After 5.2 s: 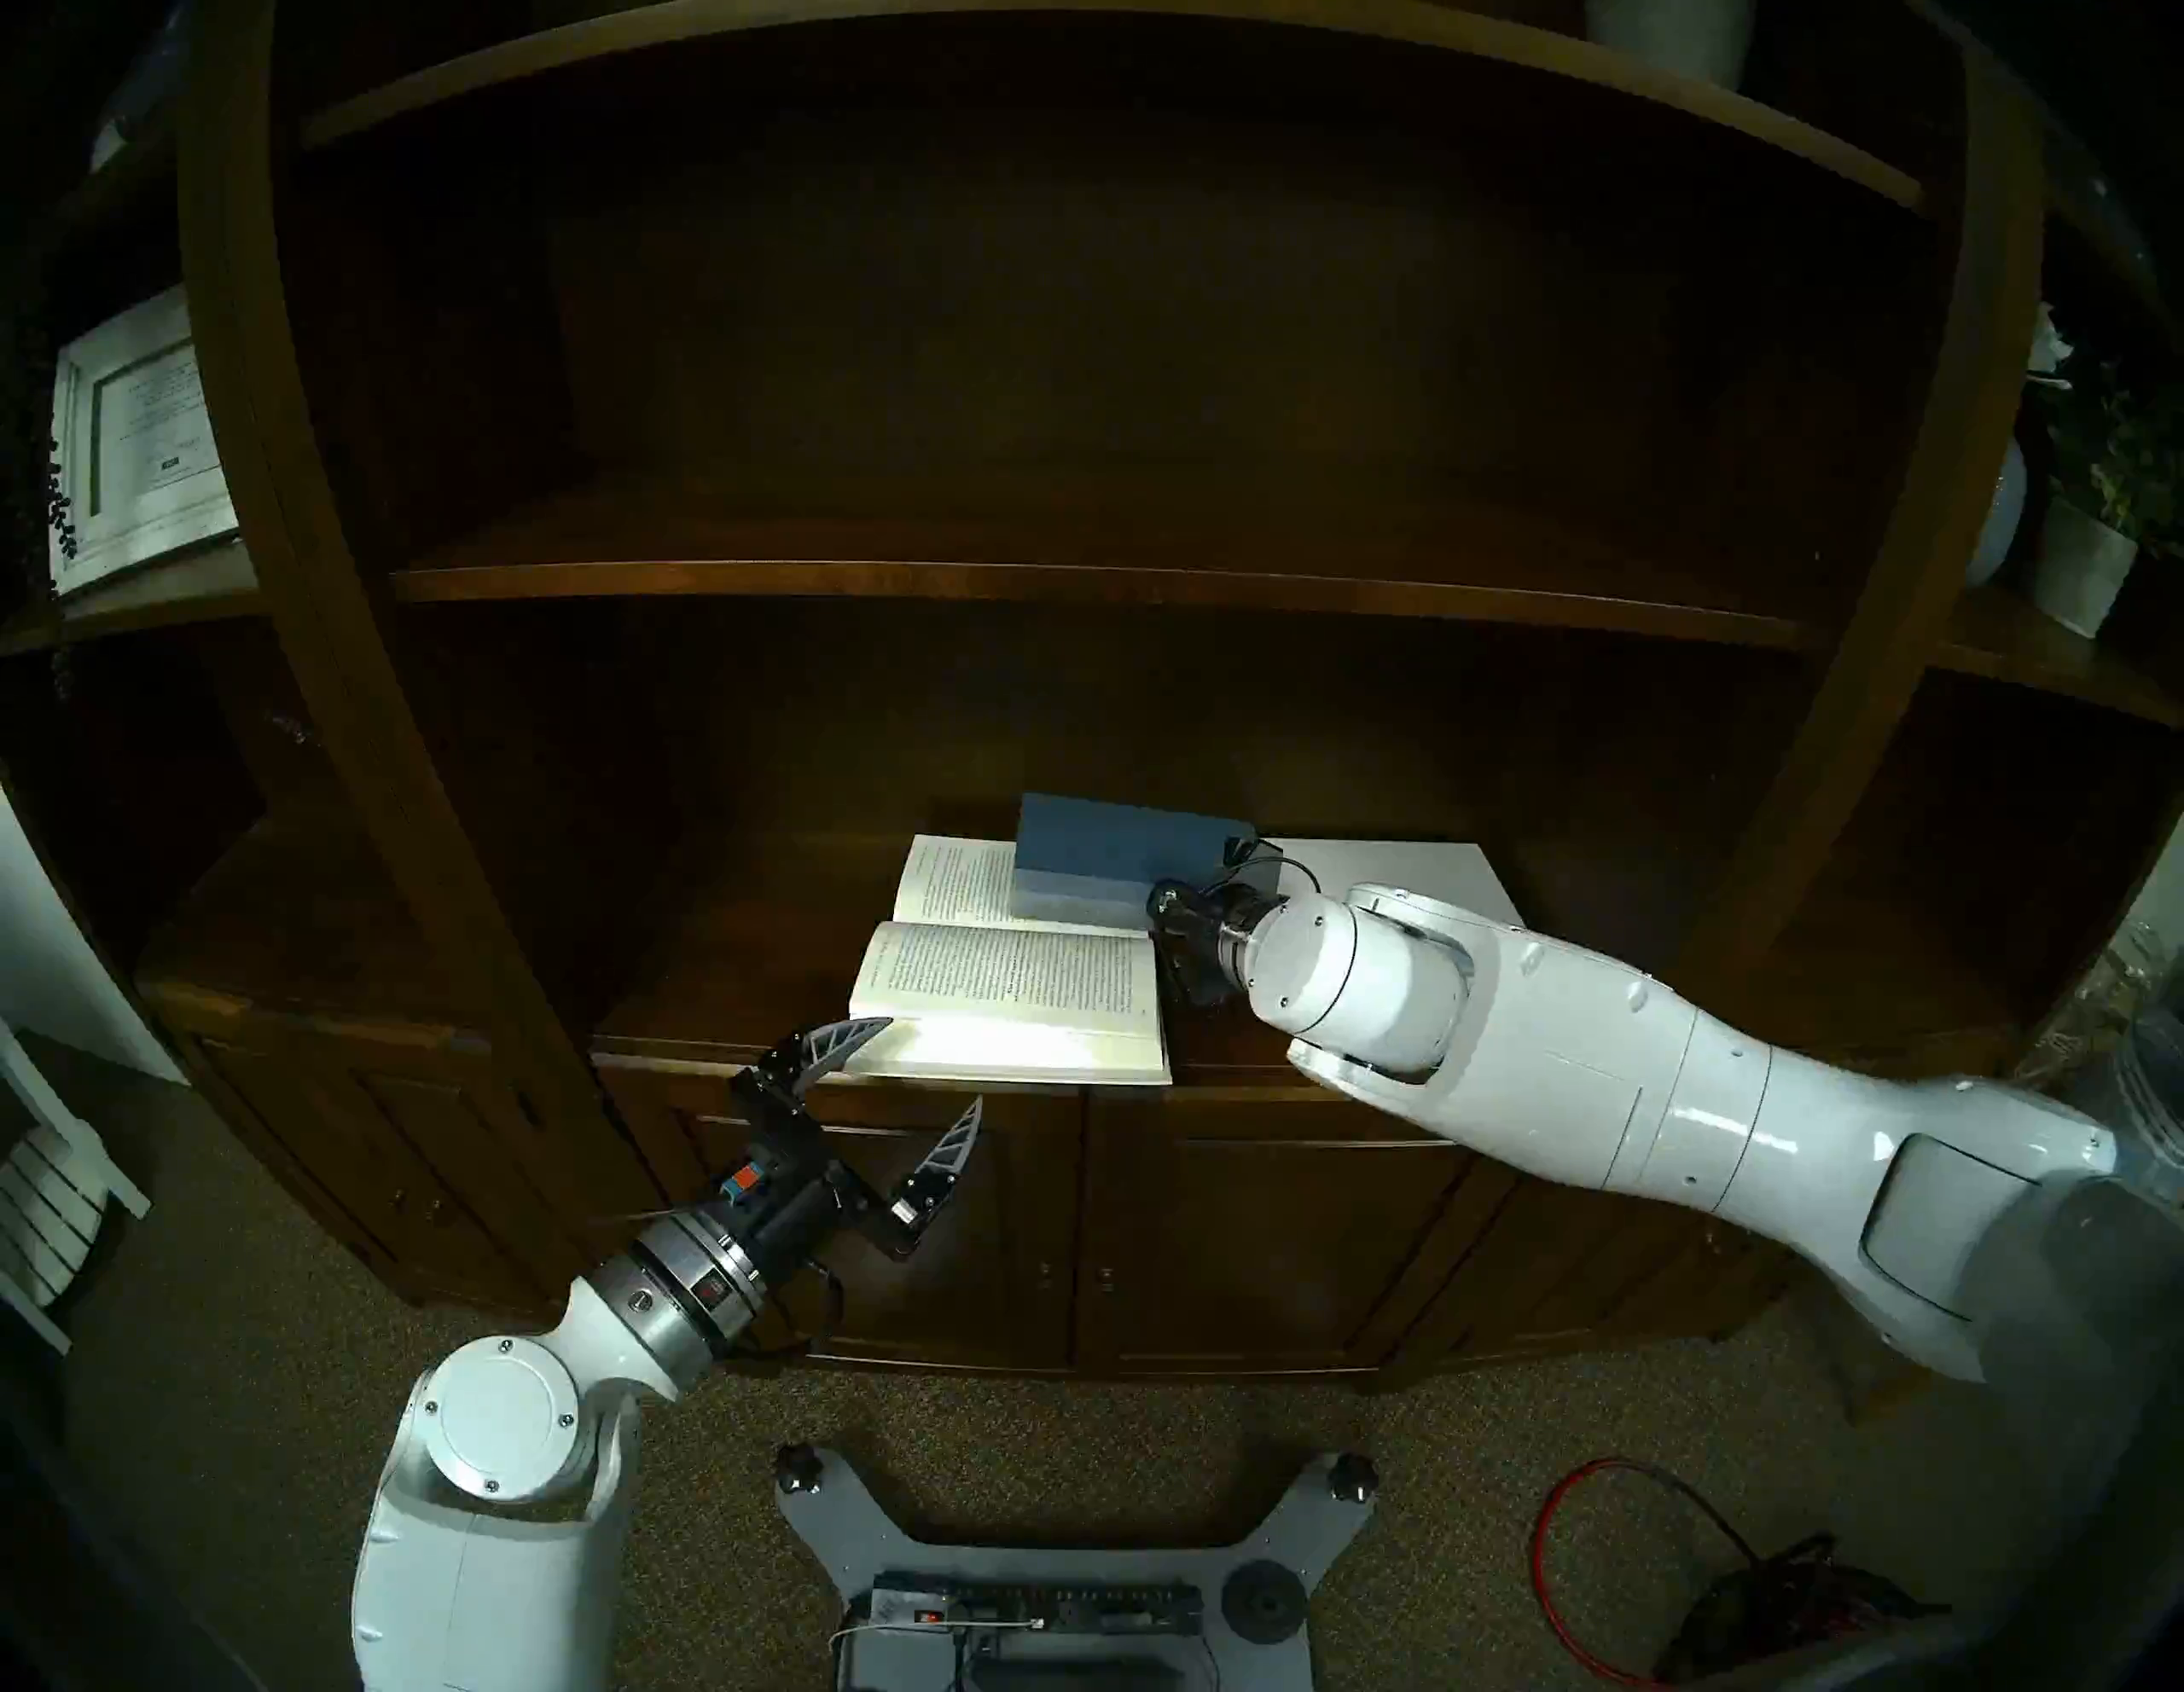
blue hardcover book: [1140, 863] [1140, 863] [1143, 863] [1155, 860] [1186, 857] [1232, 860] [1344, 849] [1362, 877] [1382, 897] stops
robot's right gripper: [1221, 877]/[1183, 961] [1206, 865]/[1172, 951] [1209, 873]/[1181, 949] [1220, 884]/[1213, 905] [1280, 872]/[1272, 891] [1364, 870]/[1355, 889] [1429, 877]/[1420, 892] [1439, 916]/[1431, 930] [1439, 955]/[1431, 969] [1456, 898]/[1399, 982] [1442, 922]/[1375, 1007]

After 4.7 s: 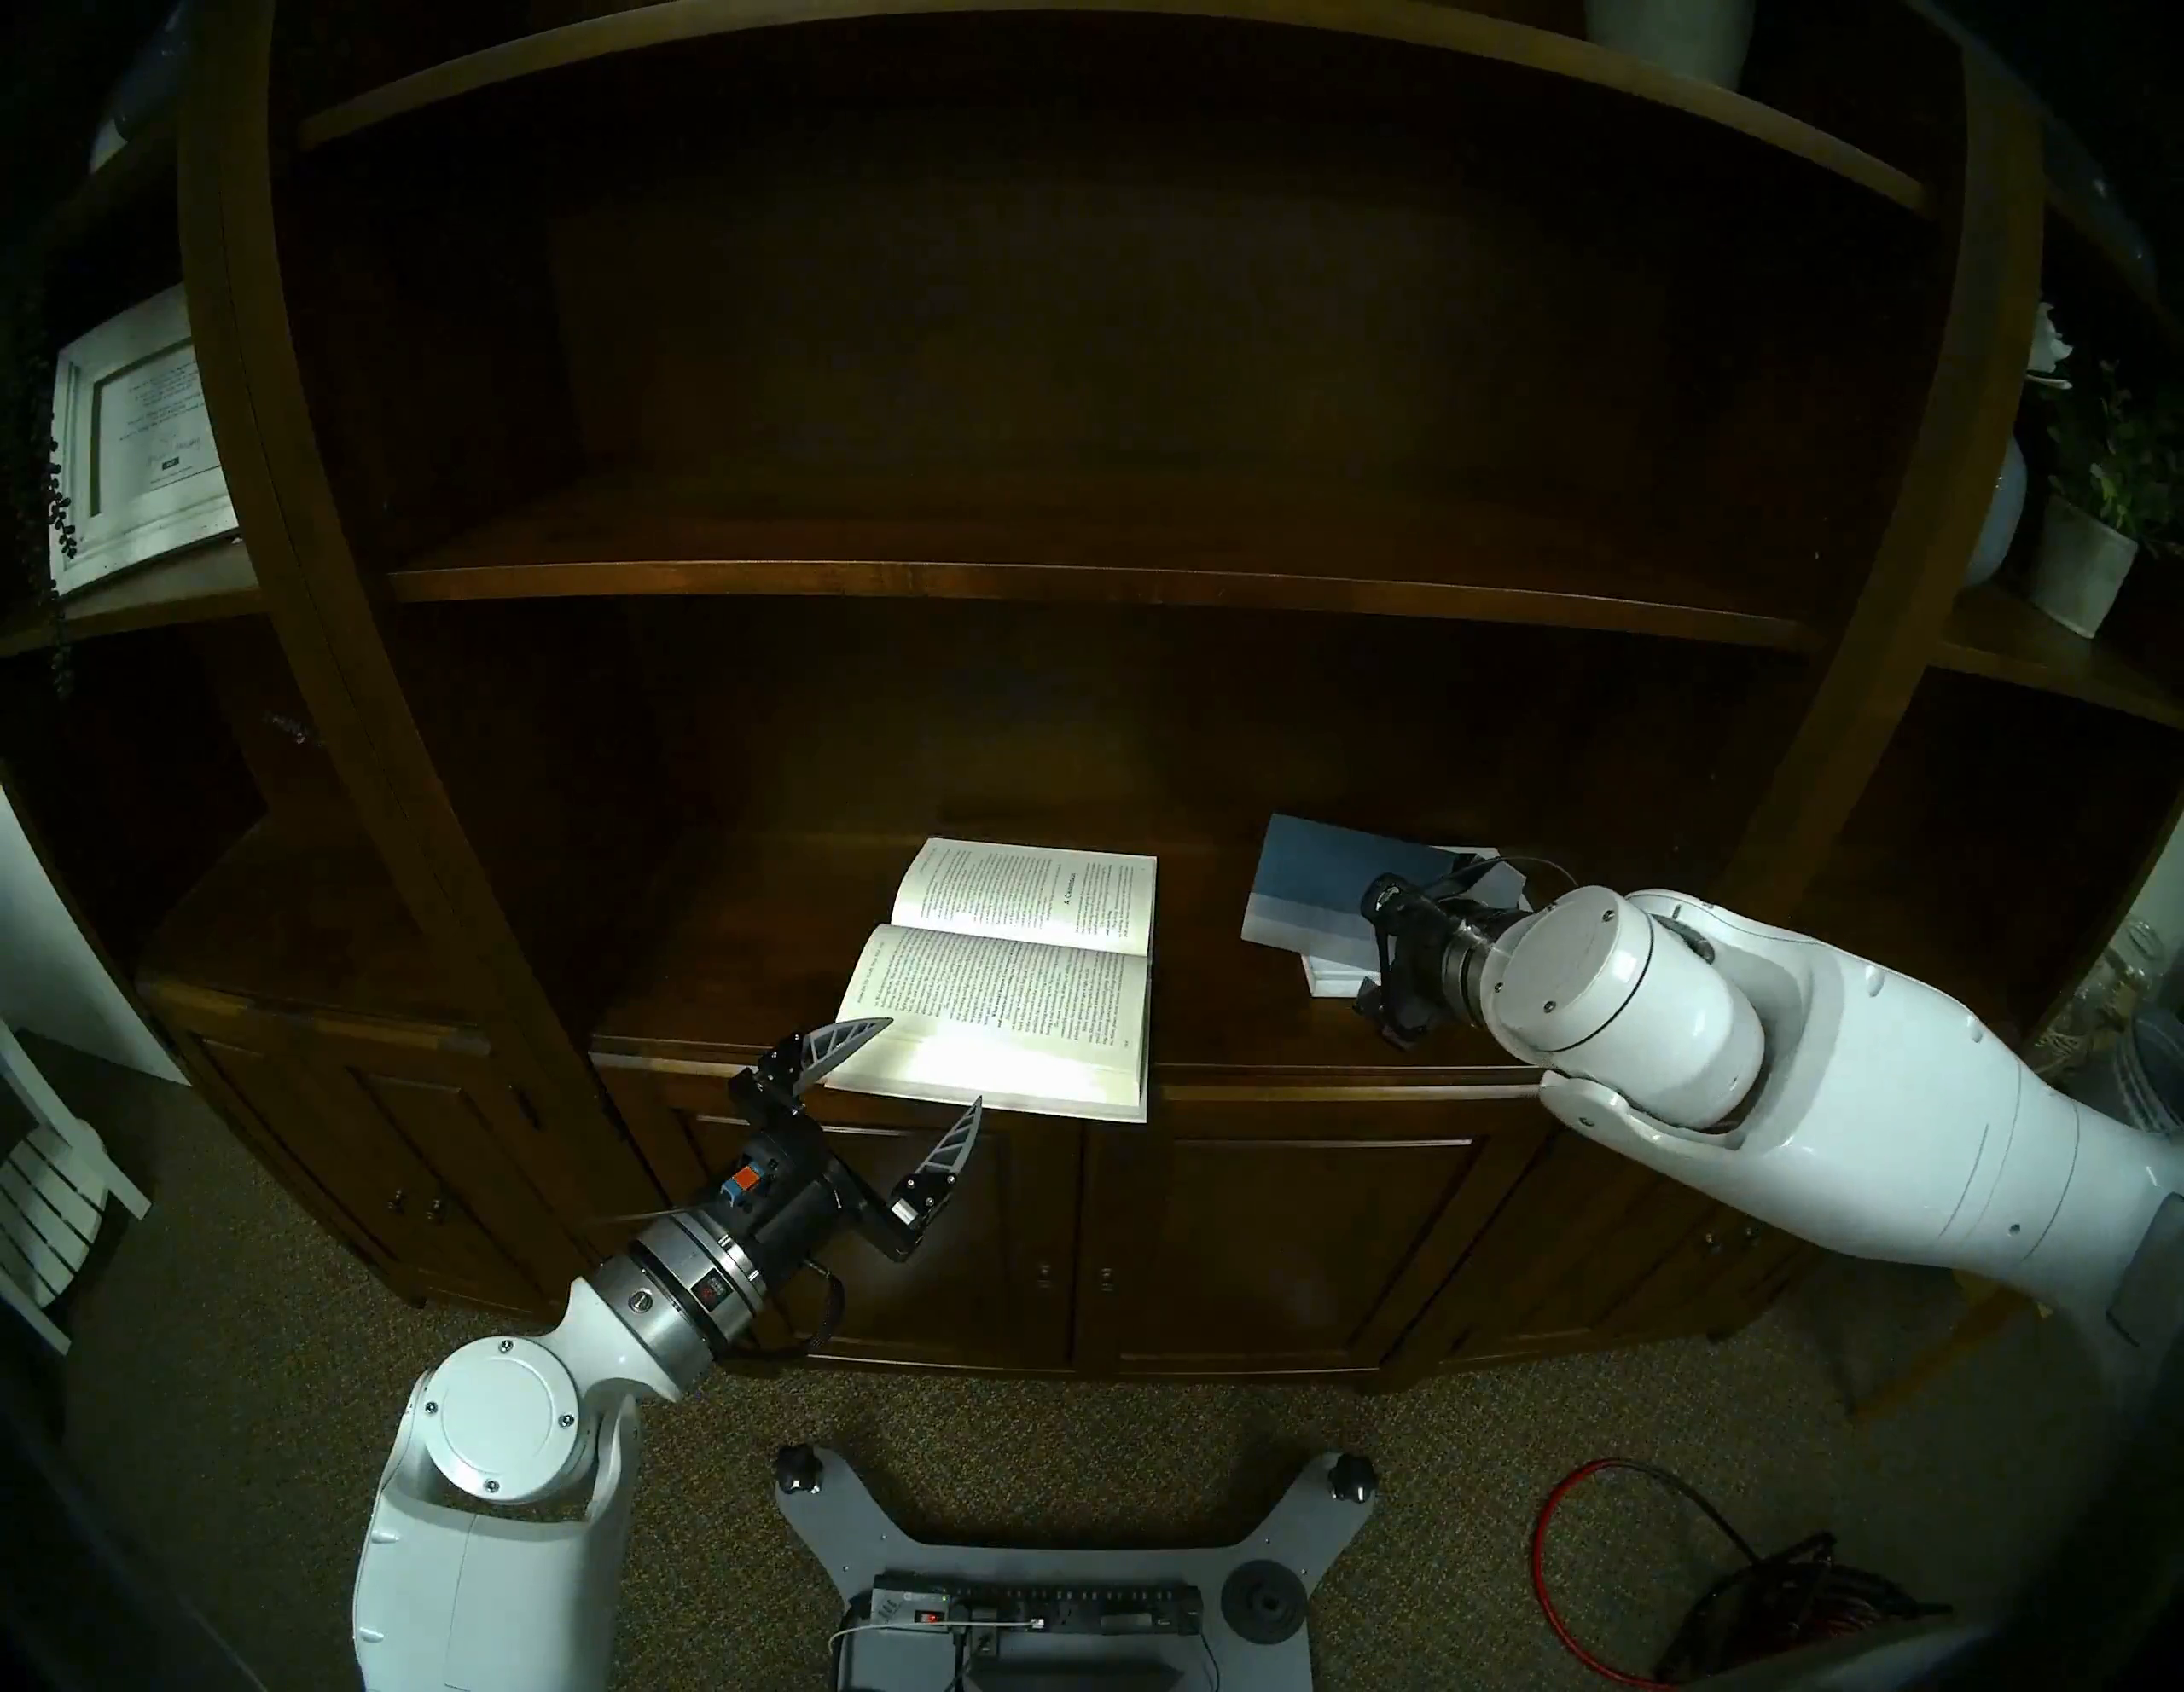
robot's right gripper: [1444, 901]/[1383, 985] [1459, 935]/[1389, 1015] [1474, 944]/[1399, 1015] [1502, 1034]/[1421, 1084] [1535, 1030]/[1447, 1055] [1522, 1001]/[1434, 1020] [1504, 982]/[1413, 1003] [1500, 975]/[1406, 999] [1520, 951]/[1423, 973] [1533, 942]/[1434, 960] [1528, 974]/[1426, 980]

